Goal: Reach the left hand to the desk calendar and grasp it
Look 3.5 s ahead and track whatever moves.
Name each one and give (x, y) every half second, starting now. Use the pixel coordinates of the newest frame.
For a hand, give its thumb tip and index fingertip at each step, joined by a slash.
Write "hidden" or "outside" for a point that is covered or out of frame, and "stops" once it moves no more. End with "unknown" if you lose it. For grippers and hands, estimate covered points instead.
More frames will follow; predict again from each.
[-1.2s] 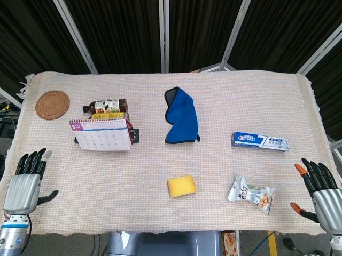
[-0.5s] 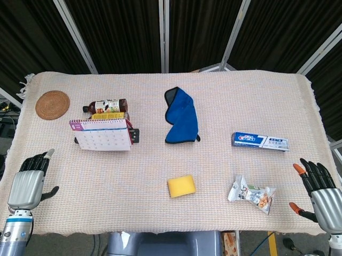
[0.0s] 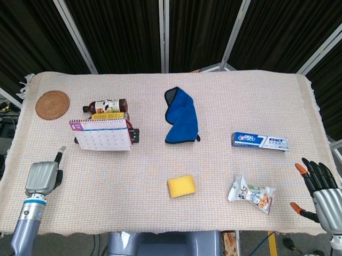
white spiral desk calendar: (103, 135) (103, 135) (103, 136) (104, 134) (102, 124) (100, 119) (104, 127) (104, 130)
left robot hand: (61, 171)/(65, 147) (70, 168)/(74, 145) (82, 163)/(86, 142) (93, 155)/(98, 136) (94, 144)/(96, 122) (85, 147)/(84, 110) (81, 150)/(81, 114) (82, 148)/(80, 110)

